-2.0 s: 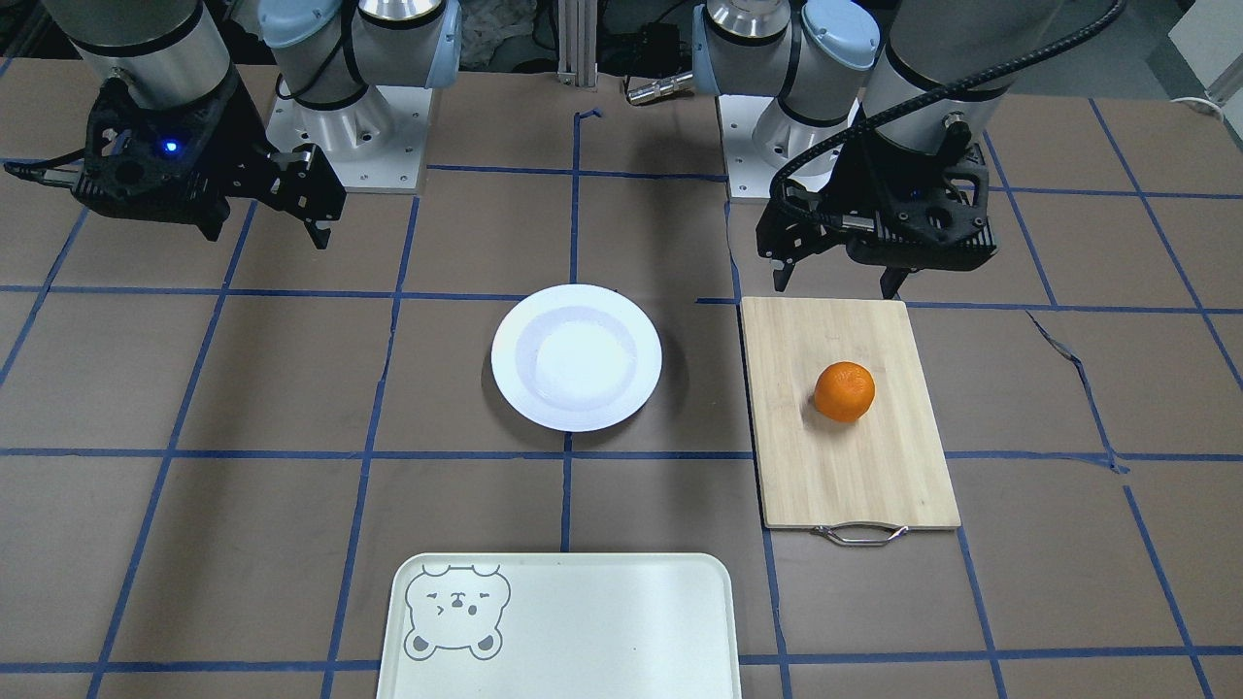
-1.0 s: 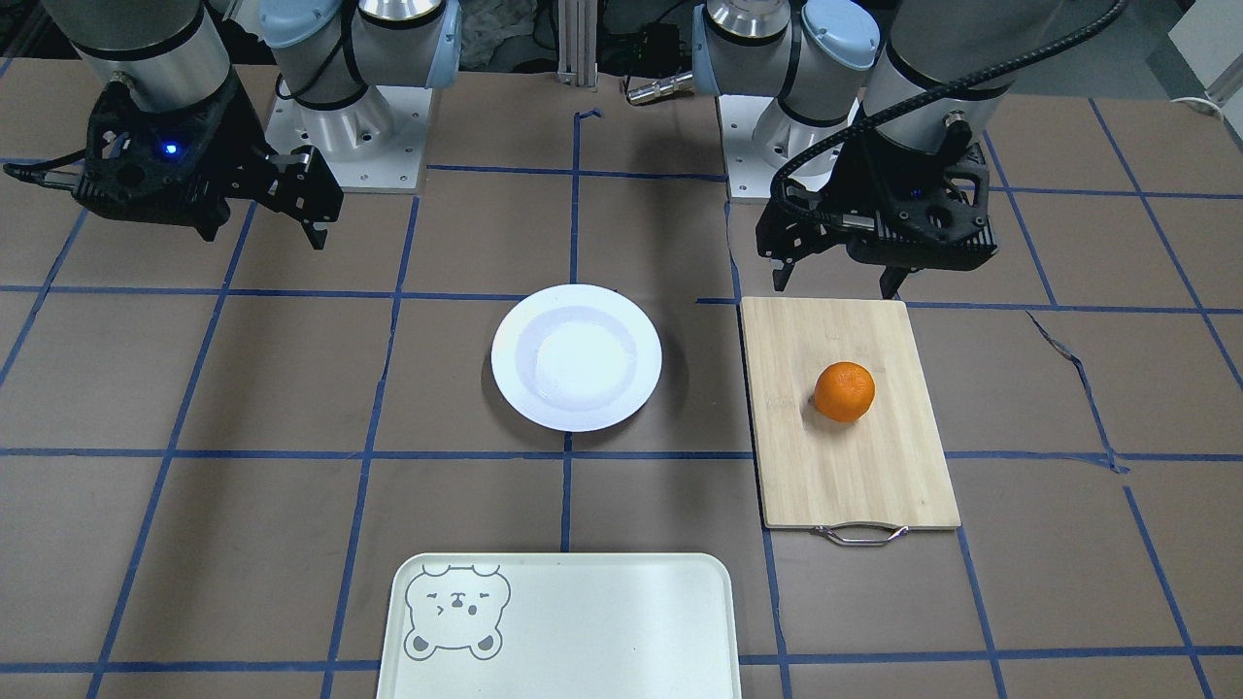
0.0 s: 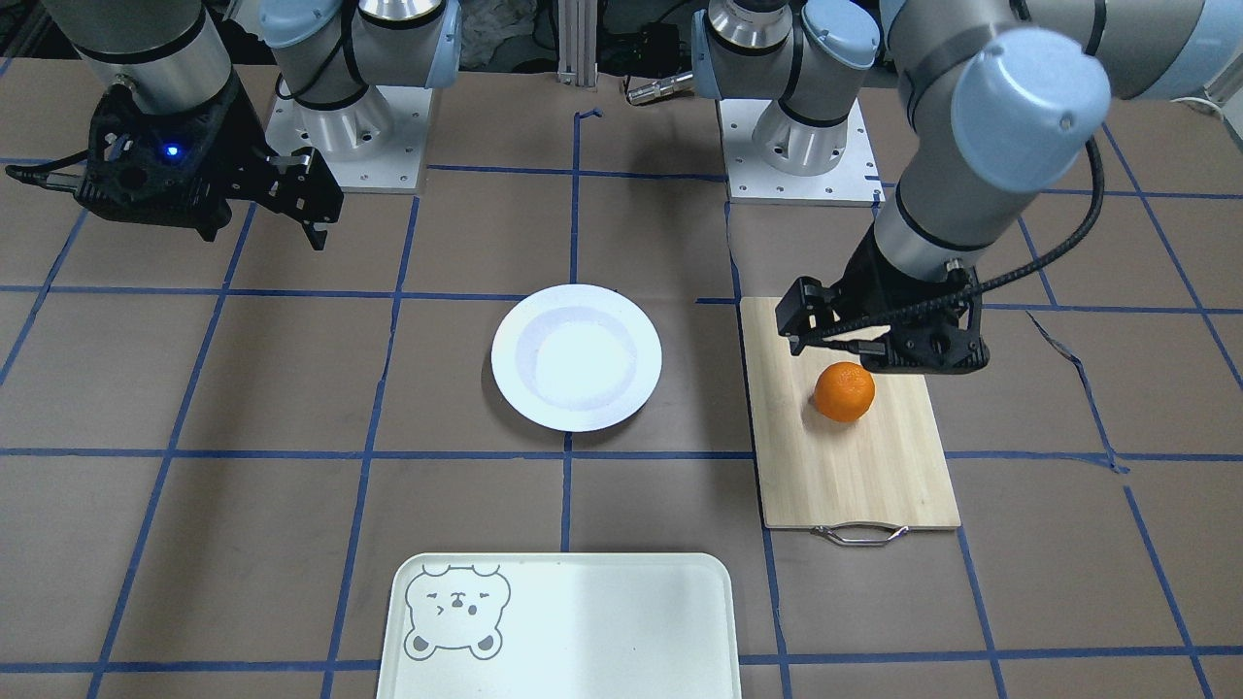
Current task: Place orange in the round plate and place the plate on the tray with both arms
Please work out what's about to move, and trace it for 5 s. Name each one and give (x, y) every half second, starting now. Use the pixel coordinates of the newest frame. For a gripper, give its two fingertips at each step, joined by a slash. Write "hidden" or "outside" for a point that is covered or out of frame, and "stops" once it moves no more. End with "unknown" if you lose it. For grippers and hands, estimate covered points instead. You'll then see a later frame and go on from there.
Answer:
orange: (843, 390) (843, 390) (843, 390) (833, 387) (746, 363) (657, 349) (569, 338) stops
robot's left gripper: (884, 348)/(798, 347) (896, 387)/(824, 393) (878, 389)/(812, 395) (866, 395)/(812, 397) (794, 372)/(739, 374) (638, 326)/(584, 329) (595, 340)/(545, 343) (614, 338)/(547, 343) (713, 268)/(629, 279) (837, 251)/(739, 251) (901, 281)/(801, 282)
robot's right gripper: (320, 245)/(220, 237) (320, 245)/(220, 237) (320, 245)/(221, 237) (320, 245)/(221, 237) (319, 246)/(220, 237) (318, 245)/(218, 237) (319, 247)/(220, 238) (312, 253)/(213, 243) (318, 271)/(222, 265) (395, 314)/(315, 320) (480, 363)/(419, 375)

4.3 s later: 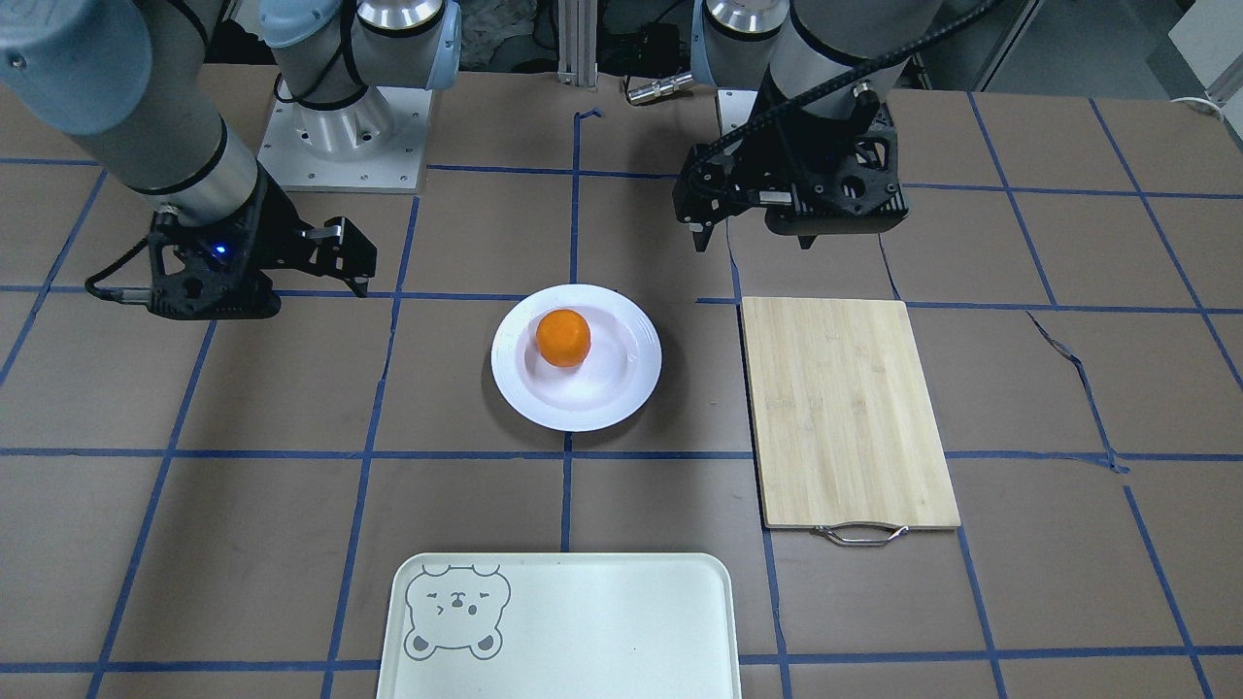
orange: (563, 338) (563, 338) (563, 338) (563, 338) (563, 338) (563, 338) (578, 354) (581, 386) (577, 425) (569, 490) (559, 603)
white round plate: (577, 357) (577, 357) (577, 357) (577, 357) (577, 357) (577, 357) (584, 360) (587, 381) (587, 410) (585, 469) (585, 566)
robot's left gripper: (796, 243)/(702, 246) (894, 274)/(793, 274) (903, 281)/(803, 282) stops
robot's right gripper: (363, 293)/(276, 295) (456, 352)/(389, 362) (505, 383)/(450, 397) (528, 389)/(480, 404) (537, 385)/(491, 401) (547, 381)/(509, 394) (544, 383)/(531, 387) (542, 392)/(538, 394) (538, 431)/(533, 434) (530, 483)/(525, 485) (522, 606)/(517, 607)

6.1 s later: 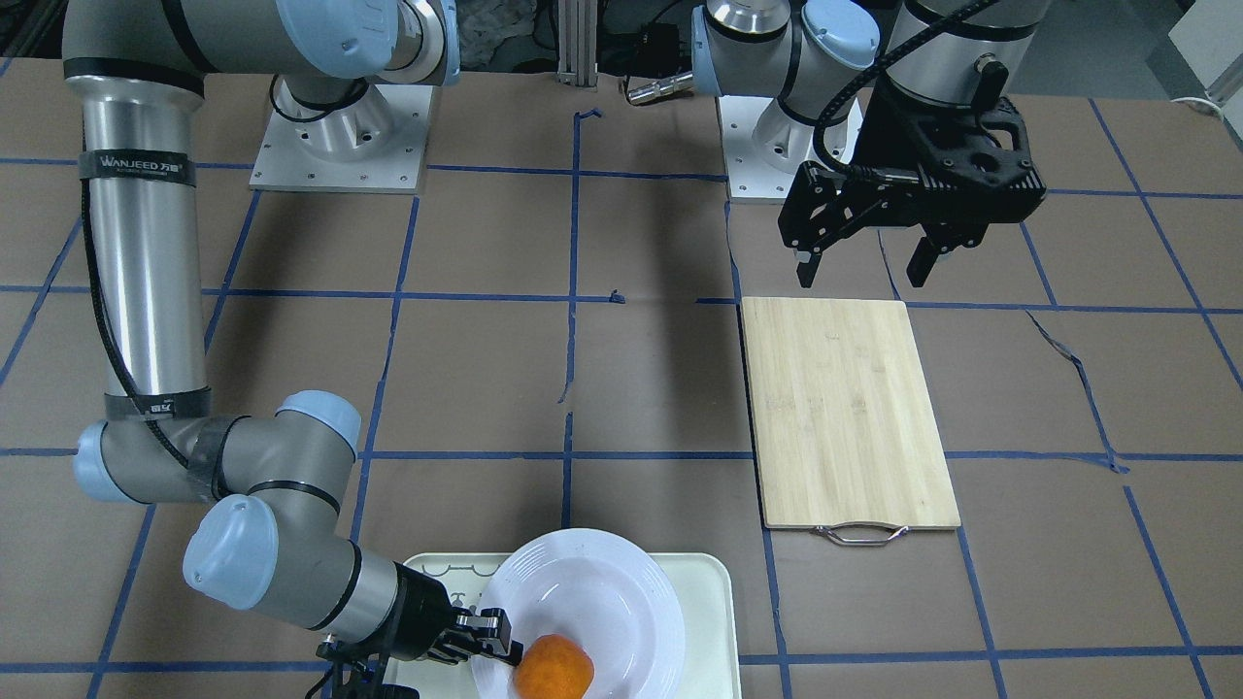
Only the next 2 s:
robot's right gripper: (521, 657)/(516, 658) (521, 659)/(478, 664) (460, 616)/(385, 616) (385, 438)/(297, 429) (361, 299)/(271, 286)

